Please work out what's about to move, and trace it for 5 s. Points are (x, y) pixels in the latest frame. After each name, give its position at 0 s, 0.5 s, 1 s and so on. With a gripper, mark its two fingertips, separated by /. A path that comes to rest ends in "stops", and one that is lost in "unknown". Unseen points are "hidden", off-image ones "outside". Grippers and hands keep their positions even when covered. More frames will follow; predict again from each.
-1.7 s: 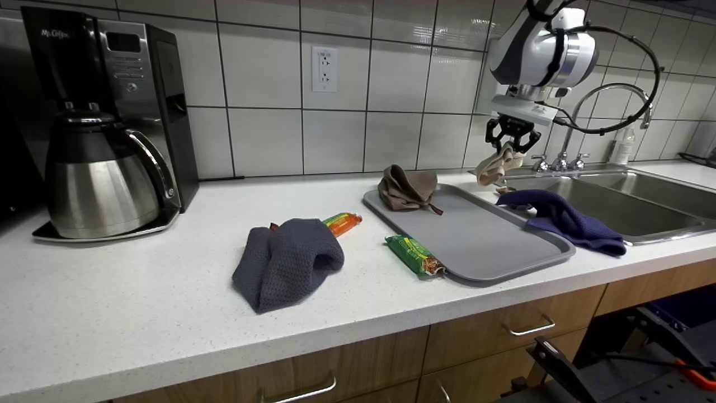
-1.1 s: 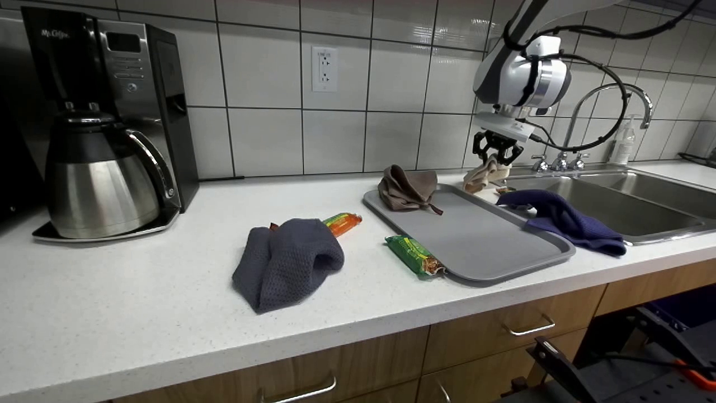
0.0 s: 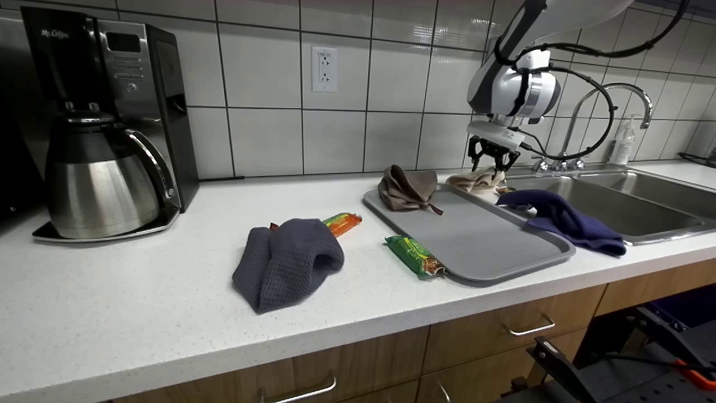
gripper: (493, 178)/(476, 172) (496, 170)/(468, 159) (491, 165)/(463, 154) (481, 162)/(452, 151) (464, 161)/(434, 150) (449, 162)/(419, 151) (439, 165)/(409, 154) (427, 165)/(397, 153) (417, 169)/(387, 158) (413, 174)/(383, 164) (411, 179)/(380, 170)

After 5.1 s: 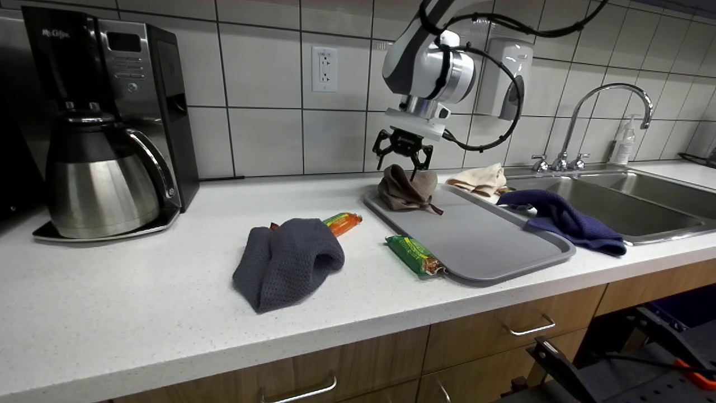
brown cloth: (407, 189) (407, 189) (407, 189) (407, 189) (406, 189) (407, 189) (407, 189) (407, 187) (407, 182) (395, 178) (377, 175)
gripper: (410, 180)/(380, 170) (411, 183)/(381, 173) (416, 185)/(385, 176) (421, 190)/(390, 181) (423, 194)/(394, 186) (415, 196)/(404, 193) (413, 195)/(410, 195) (412, 189)/(410, 188) (410, 173)/(407, 172) (397, 168)/(395, 168) (377, 162)/(374, 161)

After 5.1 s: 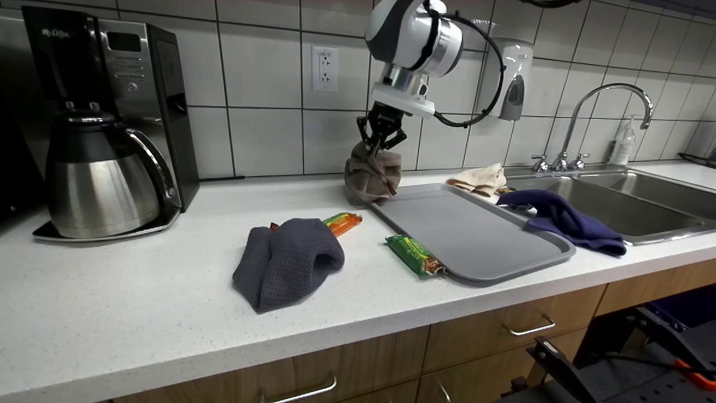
brown cloth: (373, 175) (356, 176) (339, 178) (327, 182) (325, 187) stops
gripper: (372, 161)/(369, 160) (354, 158)/(352, 158) (339, 163)/(336, 162) (327, 168)/(324, 168) (325, 177)/(322, 176) (325, 185)/(321, 185) (333, 186)/(311, 182) (340, 185)/(307, 180) (345, 190)/(311, 186) (349, 190)/(314, 189) (357, 192)/(321, 193)

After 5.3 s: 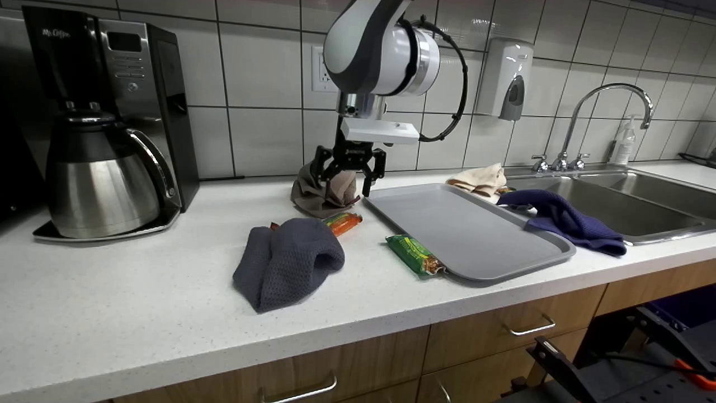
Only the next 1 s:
gripper: (363, 195)/(327, 197) (373, 199)/(335, 205) (382, 198)/(341, 204)

